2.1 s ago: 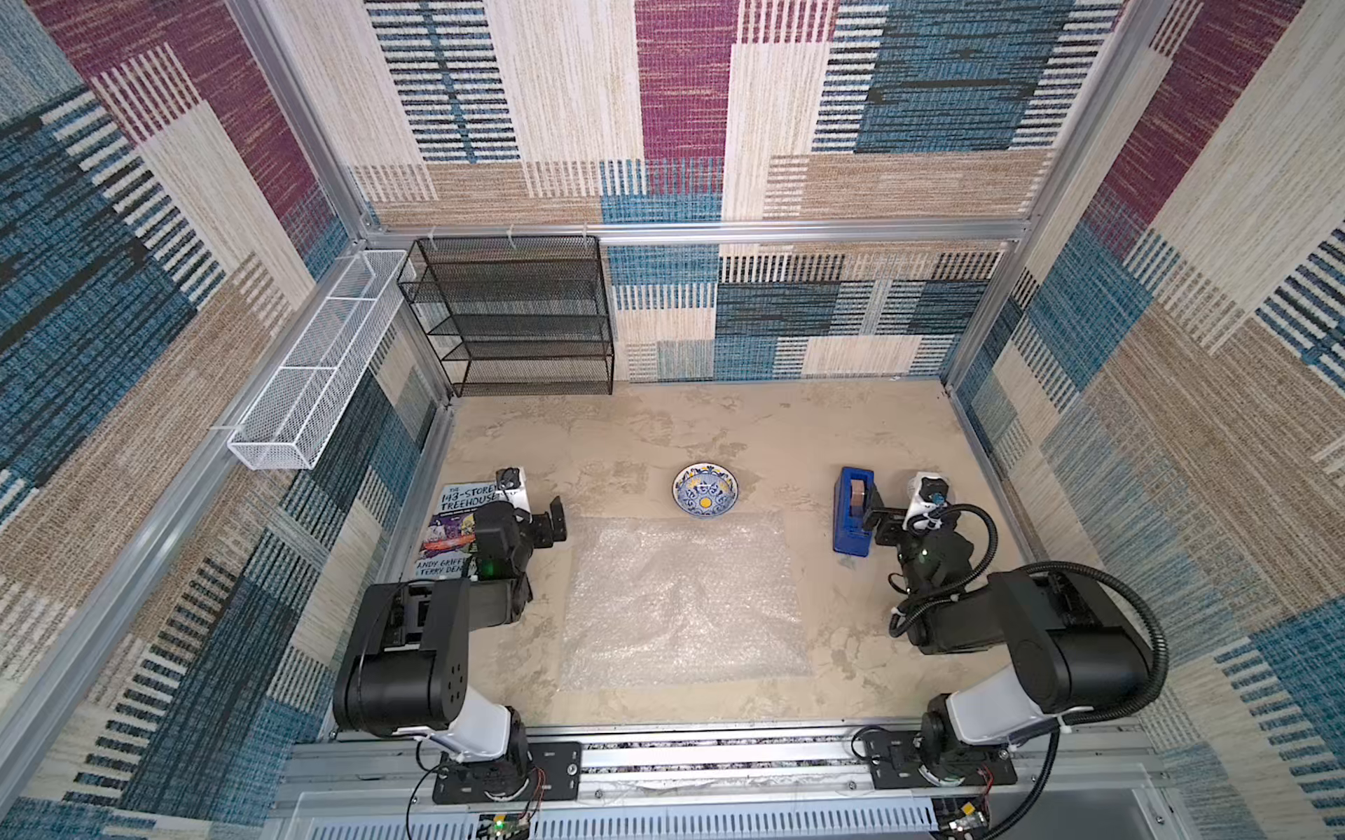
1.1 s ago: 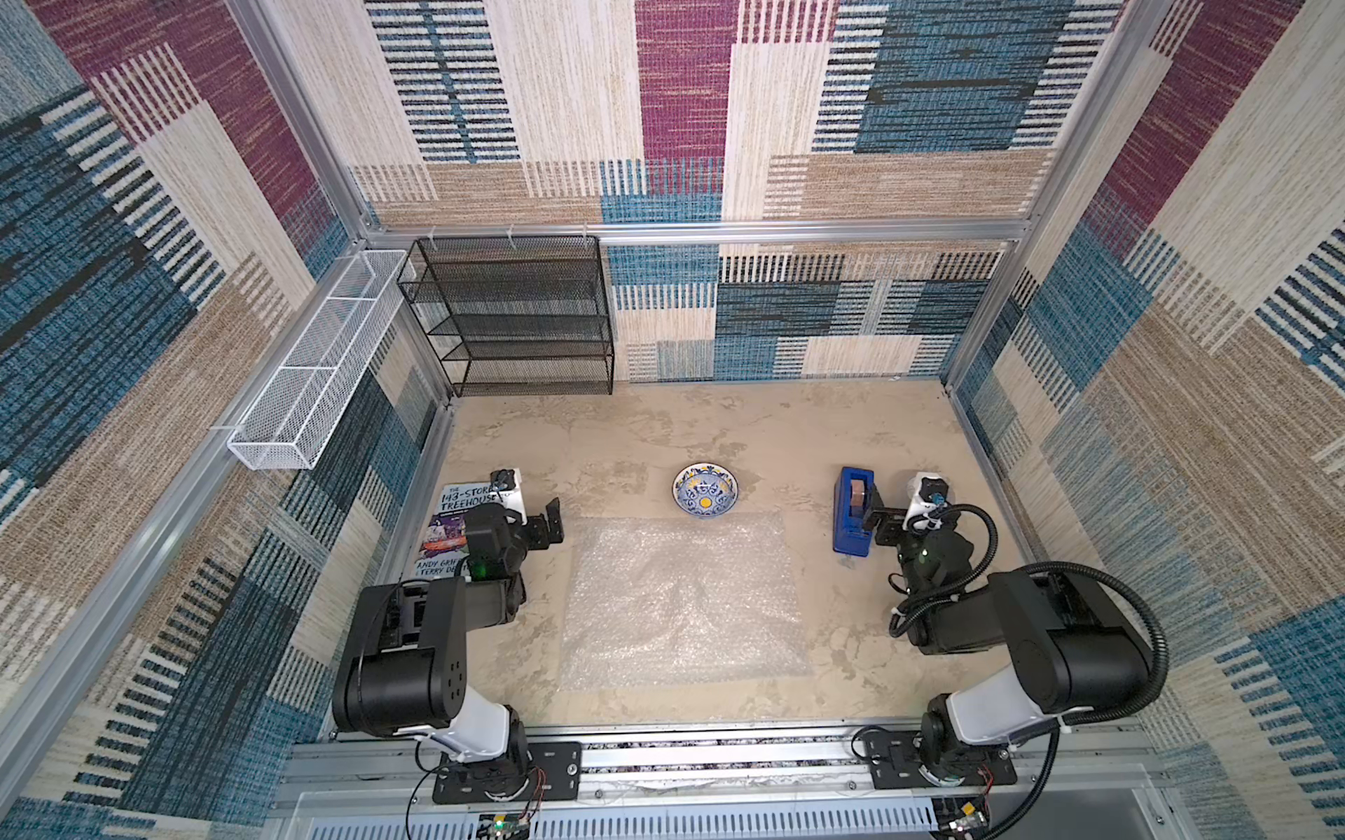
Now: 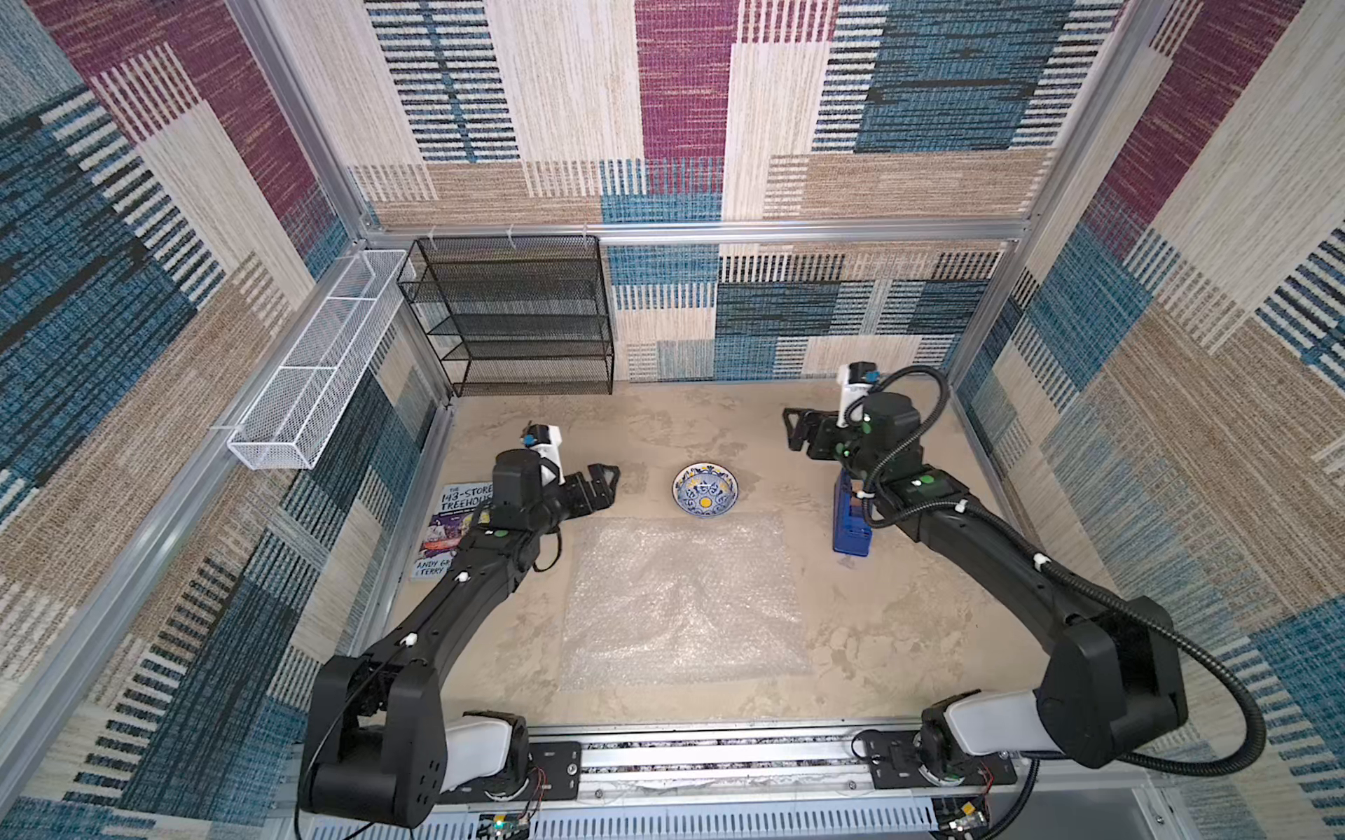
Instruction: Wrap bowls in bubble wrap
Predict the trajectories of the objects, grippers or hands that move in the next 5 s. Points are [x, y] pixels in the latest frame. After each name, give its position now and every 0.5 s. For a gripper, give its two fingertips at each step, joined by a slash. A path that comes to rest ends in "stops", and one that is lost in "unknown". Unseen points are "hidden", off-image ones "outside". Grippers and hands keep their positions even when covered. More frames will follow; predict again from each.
blue patterned bowl: [706, 489] [706, 489] [706, 489] [706, 489] [706, 489] [709, 493] [715, 500] [710, 520] [683, 570] [683, 580] [683, 582]
robot's left gripper: [573, 483]/[616, 471] [630, 563]/[672, 552] [635, 575]/[677, 563] [641, 562]/[684, 552] [641, 561]/[685, 553] [646, 555]/[689, 546] [644, 544]/[687, 532] [612, 535]/[659, 521] [599, 534]/[649, 521] [601, 546]/[651, 534] [594, 535]/[644, 523]
robot's right gripper: [788, 412]/[832, 416] [729, 500]/[757, 501] [730, 493]/[750, 497] [722, 480]/[736, 484] [721, 483]/[731, 486] [727, 480]/[728, 480] [739, 465]/[741, 466] [733, 517]/[735, 517] [709, 571]/[712, 571] [703, 566]/[720, 565] [751, 531]/[777, 533]

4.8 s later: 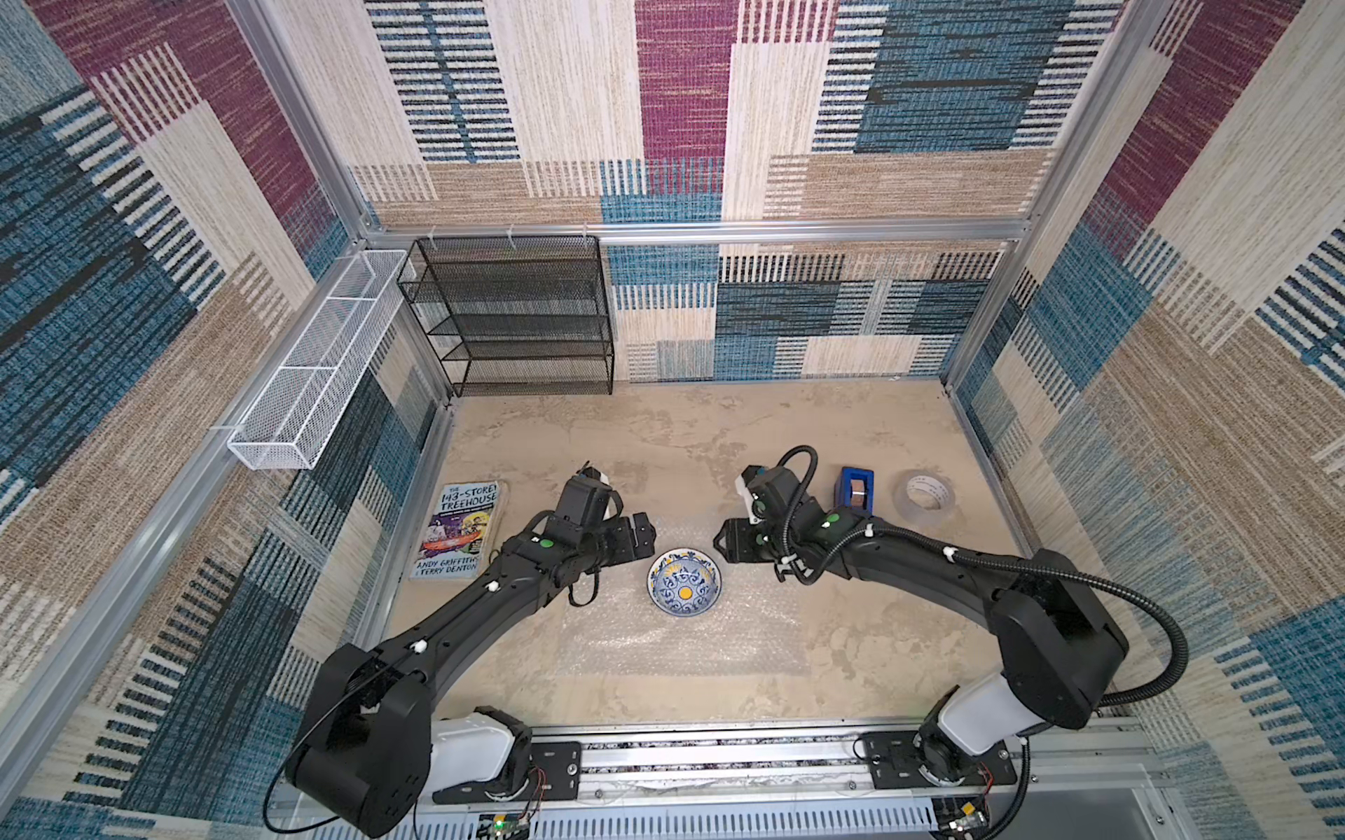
robot's right gripper: [716, 543]/[741, 543] [778, 537]/[806, 541] [785, 572]/[809, 576] [794, 639]/[818, 648] [785, 666]/[807, 680] [776, 660]/[792, 674] [782, 657]/[794, 668] [779, 646]/[784, 651] [744, 597]/[744, 598] [704, 554]/[705, 554] [683, 563]/[684, 563]

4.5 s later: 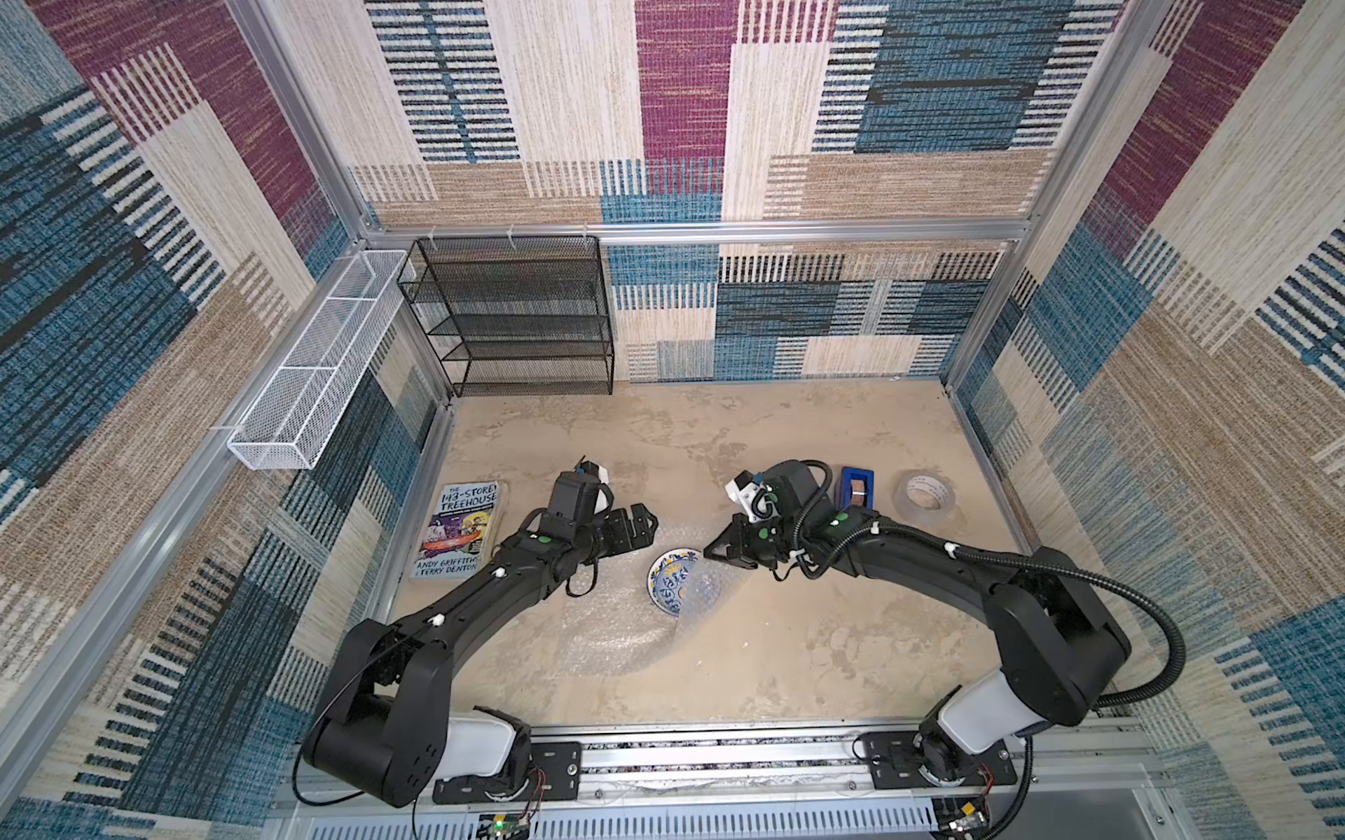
robot's left gripper: [610, 535]/[655, 522] [610, 538]/[653, 524] [610, 559]/[653, 547] [615, 576]/[656, 568] [624, 582]/[664, 578] [629, 582]/[665, 579] [635, 576]/[665, 572] [631, 578]/[664, 574] [641, 576]/[665, 573] [652, 573]/[662, 572] [654, 566]/[657, 566]
robot's right gripper: [704, 554]/[705, 554] [683, 563]/[684, 563] [674, 566]/[683, 568] [657, 564]/[683, 570] [649, 560]/[675, 567] [648, 561]/[674, 568] [649, 555]/[674, 562] [649, 558]/[674, 565] [646, 553]/[671, 561] [648, 550]/[672, 558] [733, 530]/[754, 542]

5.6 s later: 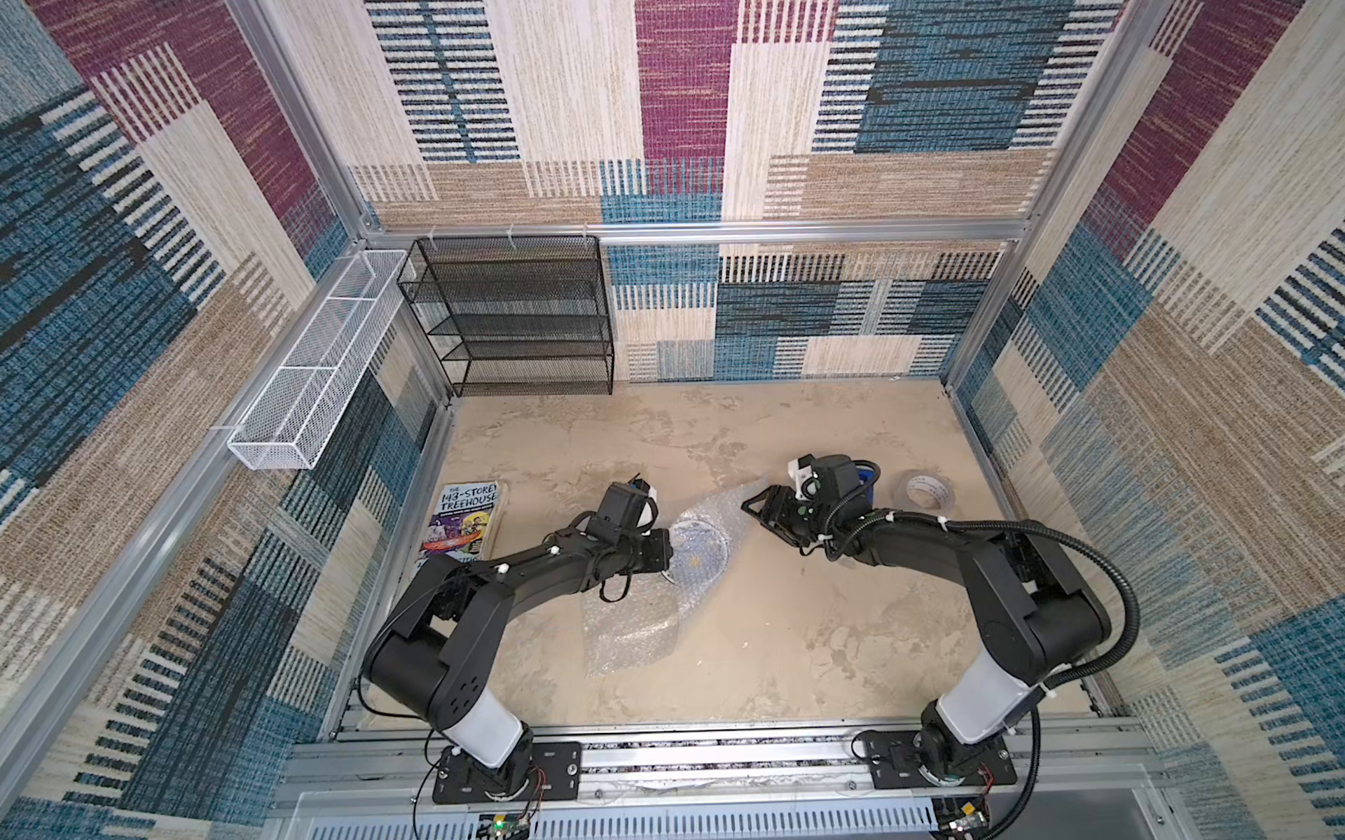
robot's right gripper: [744, 505]/[762, 520] [753, 497]/[770, 513] [755, 511]/[770, 525] [753, 508]/[757, 512] [744, 501]/[744, 501] [720, 509]/[720, 509] [710, 529]/[711, 529] [696, 556]/[696, 556] [689, 565]/[690, 565] stops

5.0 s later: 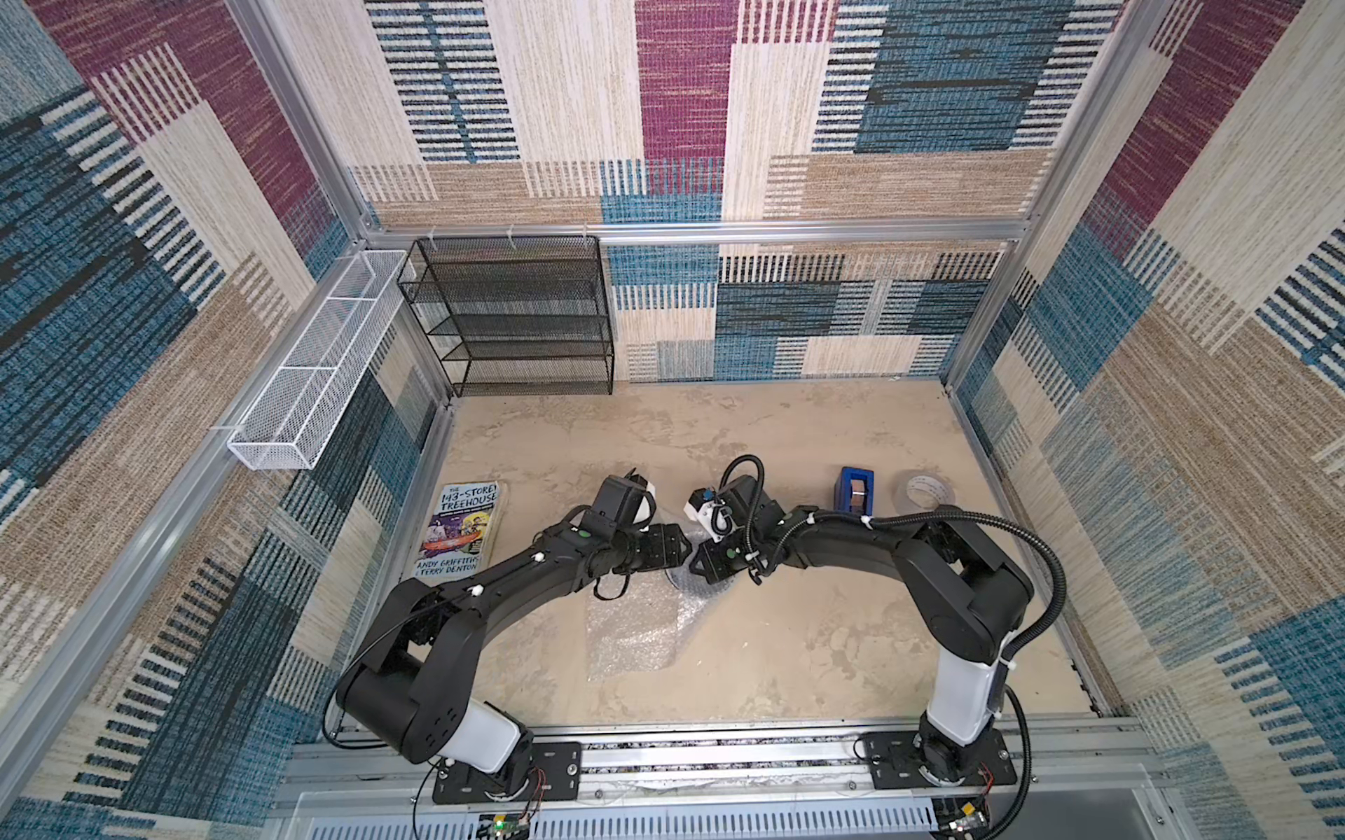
robot's left gripper: [655, 554]/[690, 548] [673, 559]/[693, 553] [677, 561]/[681, 560] [682, 550]/[686, 550] [685, 557]/[689, 557] [688, 557]/[692, 558] [692, 557]/[696, 558] [674, 551]/[713, 556] [615, 520]/[663, 517] [599, 532]/[641, 515] [616, 526]/[649, 513]
robot's right gripper: [691, 570]/[691, 570] [690, 571]/[690, 570] [683, 560]/[695, 555] [718, 529]/[742, 527] [718, 550]/[742, 553] [711, 559]/[733, 562] [716, 563]/[726, 565] stops

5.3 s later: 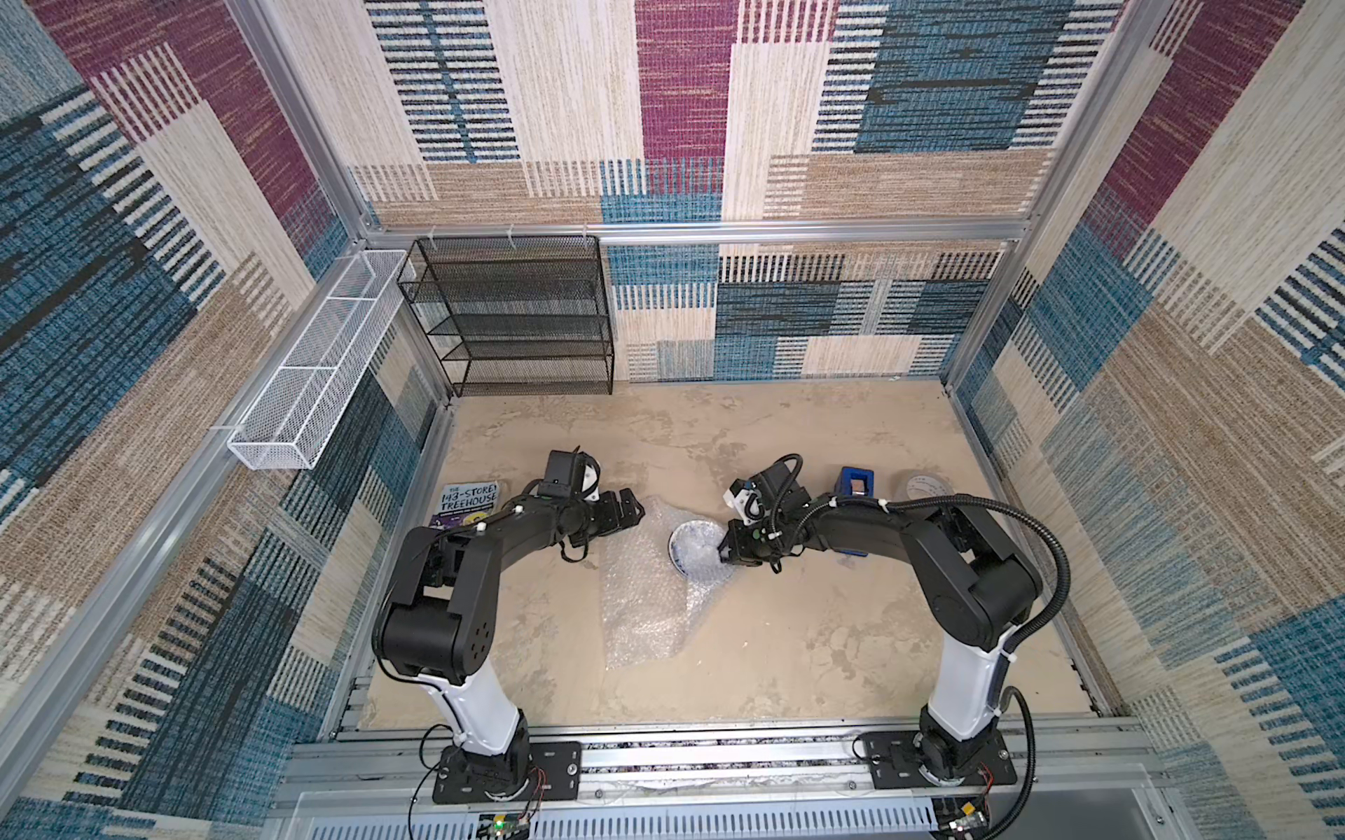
robot's left gripper: [601, 528]/[642, 513] [579, 530]/[622, 514] [607, 516]/[640, 502] [629, 535]/[649, 526] [641, 534]/[643, 533] [651, 525]/[653, 525] [641, 529]/[671, 522] [658, 517]/[670, 514] [676, 519]/[680, 519] [692, 540]/[698, 539] [700, 557]/[706, 556]

